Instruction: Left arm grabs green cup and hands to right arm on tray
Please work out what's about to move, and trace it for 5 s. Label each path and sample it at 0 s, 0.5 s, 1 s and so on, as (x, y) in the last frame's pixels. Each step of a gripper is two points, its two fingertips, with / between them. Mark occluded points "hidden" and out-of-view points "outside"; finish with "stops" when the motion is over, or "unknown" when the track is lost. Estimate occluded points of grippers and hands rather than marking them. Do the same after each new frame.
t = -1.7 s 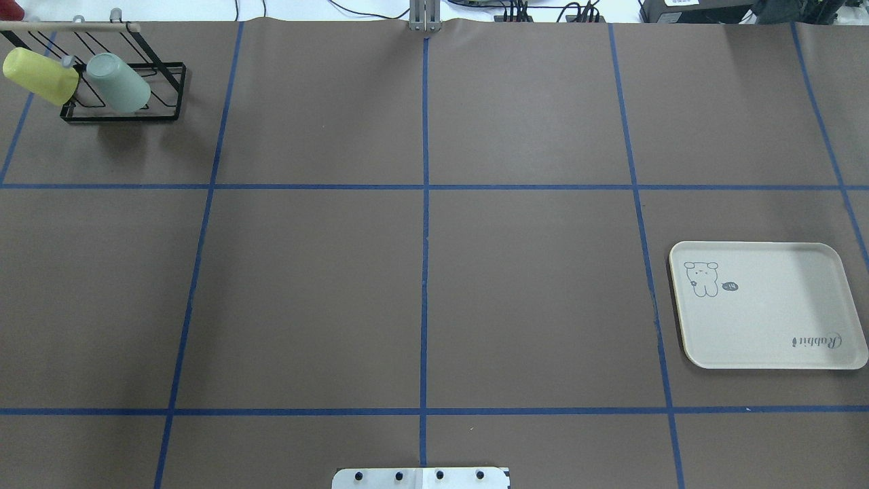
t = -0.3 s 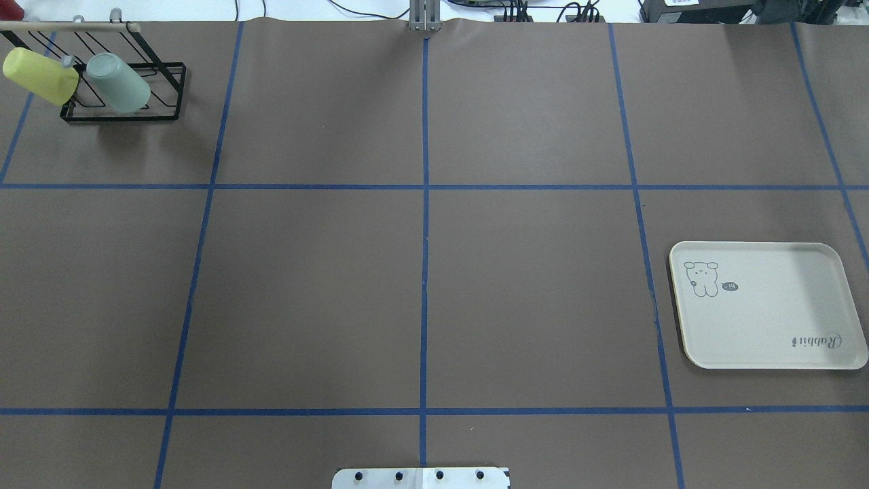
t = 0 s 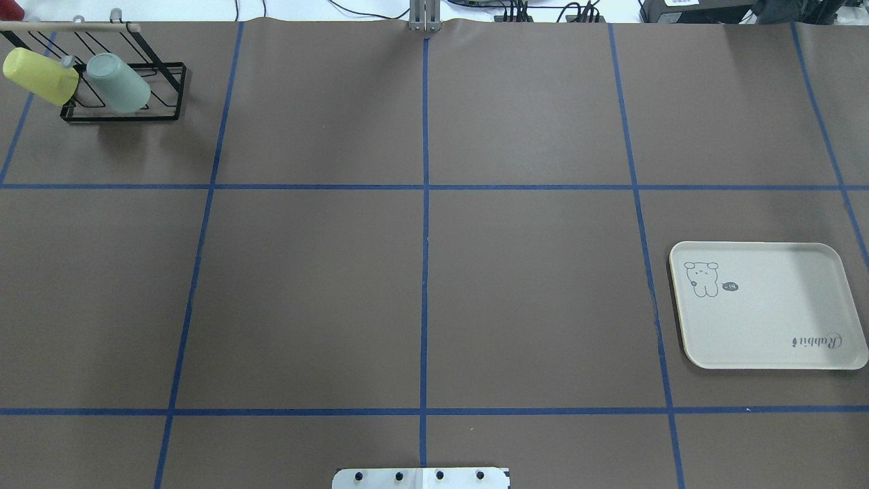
robot's left gripper: outside outside/(15, 72) (12, 65)/(70, 60) (53, 73)/(111, 70) (74, 85)/(129, 82) (80, 87)/(133, 85) (87, 86)/(139, 84) (86, 79)/(139, 80) (86, 77)/(140, 79) (87, 72)/(140, 74) (88, 71)/(137, 72)

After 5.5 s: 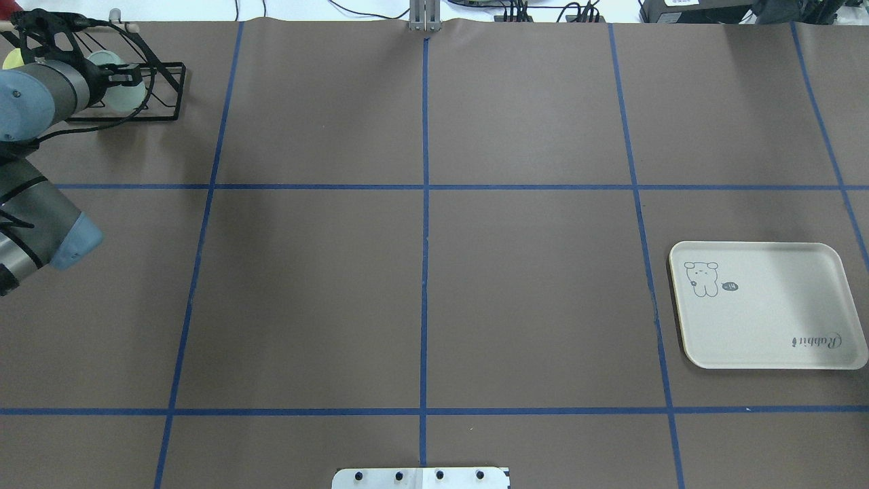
pale green cup: (115, 80) (104, 62) (93, 43) (64, 21) (42, 3) (63, 3) (145, 29) (227, 55) (298, 74) (332, 74) (365, 76)
robot's left gripper: (92, 67)/(130, 68) (78, 46)/(117, 46) (70, 32)/(109, 31) outside outside outside (110, 10)/outside (220, 67)/(235, 28) (294, 94)/(304, 44) (325, 102)/(327, 44) (361, 112)/(358, 51)
robot's right gripper: outside outside outside outside outside (819, 62)/(863, 67) (693, 28)/(729, 59) (617, 30)/(648, 72) (580, 49)/(603, 96) (542, 73)/(557, 116) (503, 102)/(513, 140)

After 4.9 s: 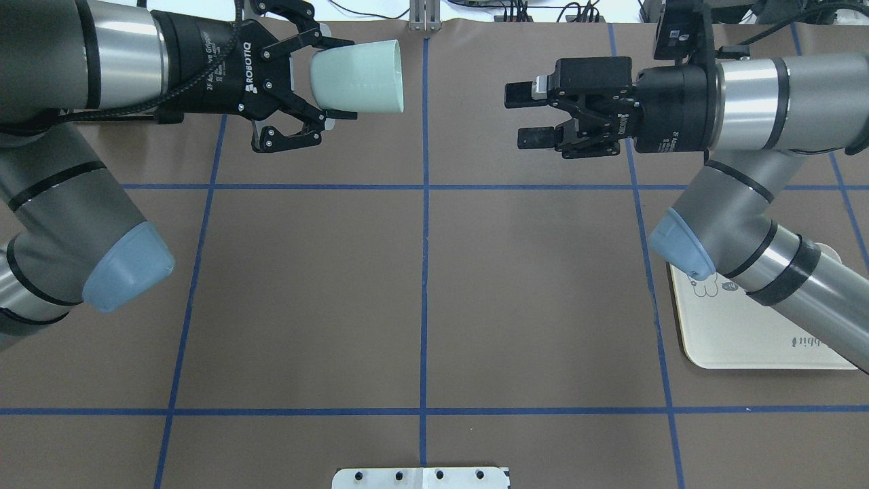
pale green cup: (358, 77) (385, 78) (405, 88) (410, 101) (410, 109) (419, 118) (431, 129) (443, 138) stops
robot's left gripper: (353, 112)/(351, 51) (382, 114)/(376, 52) (401, 126)/(396, 64) (408, 139)/(404, 78) (405, 146)/(401, 86) (415, 155)/(412, 95) (423, 164)/(420, 104) (439, 175)/(436, 115) stops
robot's right gripper: (511, 96)/(522, 135) (479, 125)/(491, 154) (470, 131)/(482, 156) (469, 130)/(481, 154) (472, 129)/(484, 153) (471, 129)/(483, 152) (470, 130)/(481, 152) (469, 131)/(479, 151) (467, 136)/(474, 147) stops

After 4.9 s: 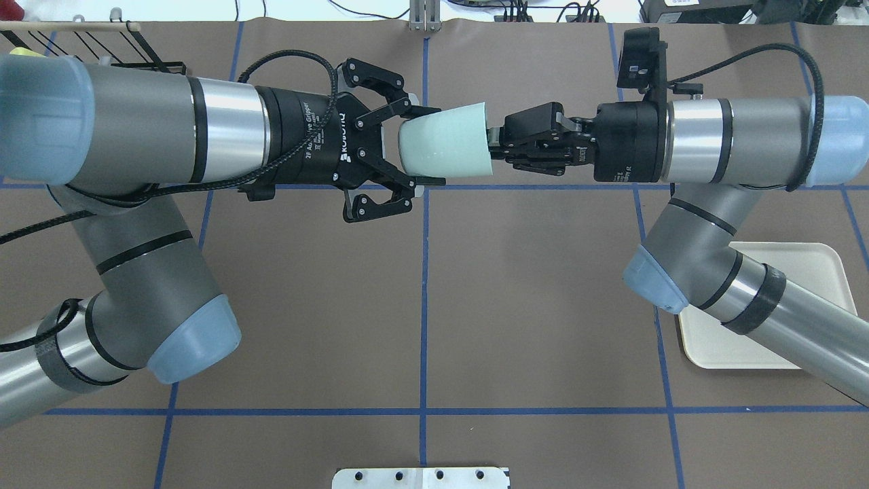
pale green cup: (445, 143) (444, 143) (442, 141) (447, 133) (455, 123) (485, 103) (556, 67) (627, 58) (702, 77) (760, 130) (789, 184)
robot's left gripper: (440, 178)/(437, 119) (439, 177)/(436, 118) (438, 178)/(435, 118) (431, 190)/(427, 105) (428, 189)/(424, 105) (427, 186)/(422, 102) (404, 158)/(411, 74) (358, 125)/(385, 55) (303, 91)/(345, 43) (221, 51)/(278, 22) (169, 54)/(232, 37)
robot's right gripper: (469, 139)/(473, 146) (471, 141)/(473, 146) (472, 142)/(473, 145) (472, 143)/(473, 144) (476, 134)/(477, 135) (516, 108)/(517, 109) (583, 68)/(583, 69) (656, 51)/(657, 51) (732, 68)/(733, 68) (785, 116)/(786, 116) (811, 171)/(813, 170)

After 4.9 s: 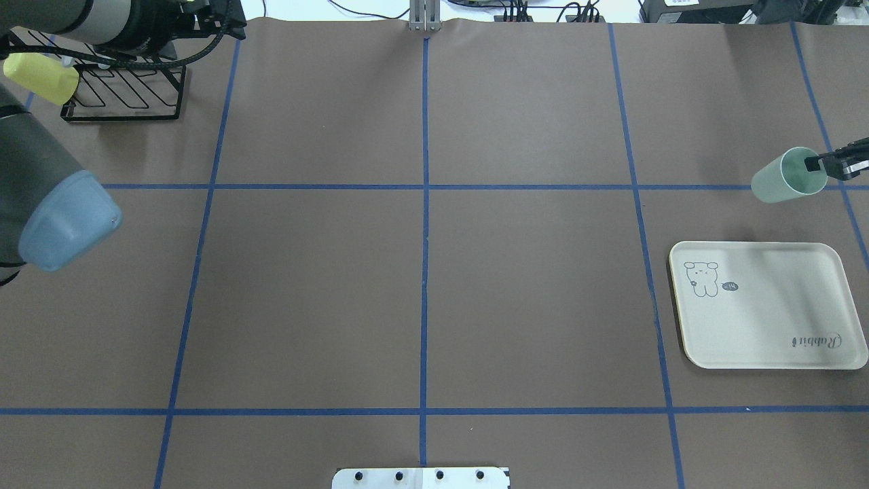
pale green cup: (789, 175) (790, 210) (791, 240) (789, 257) (788, 274) (781, 283) (782, 285) stops
robot's left gripper: (177, 50)/(240, 32) (149, 63)/(212, 49) (123, 74)/(188, 67) (97, 86)/(162, 85) (83, 95)/(149, 94) (82, 95)/(148, 95) (80, 94)/(146, 93) (61, 93)/(128, 92) outside/(67, 102) outside outside
robot's right gripper: (809, 160)/(811, 159) (808, 199)/(809, 198) (813, 228)/(815, 227) (815, 244)/(817, 243) (803, 257)/(804, 256) (795, 267)/(796, 266) (785, 273)/(806, 255) (802, 254)/(836, 231) (835, 211)/outside outside outside

